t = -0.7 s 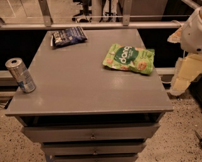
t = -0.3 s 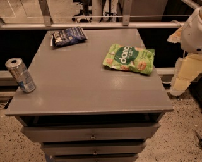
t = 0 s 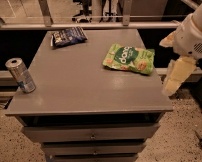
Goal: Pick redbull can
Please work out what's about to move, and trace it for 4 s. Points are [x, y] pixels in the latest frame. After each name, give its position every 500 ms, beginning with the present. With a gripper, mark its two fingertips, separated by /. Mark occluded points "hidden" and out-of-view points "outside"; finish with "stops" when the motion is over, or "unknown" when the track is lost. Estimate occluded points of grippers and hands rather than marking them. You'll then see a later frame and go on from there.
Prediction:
silver and blue Red Bull can: [21, 75] [21, 75] [21, 75] [21, 75] [21, 75] [21, 75] [21, 75] [20, 75] [16, 75]
robot gripper: [167, 93]/[161, 44] [132, 93]/[130, 47] [95, 90]/[98, 45] [92, 88]/[95, 44] [74, 90]/[80, 47] [49, 93]/[58, 52] [25, 96]/[36, 57] [10, 91]/[21, 66] [7, 82]/[16, 68]

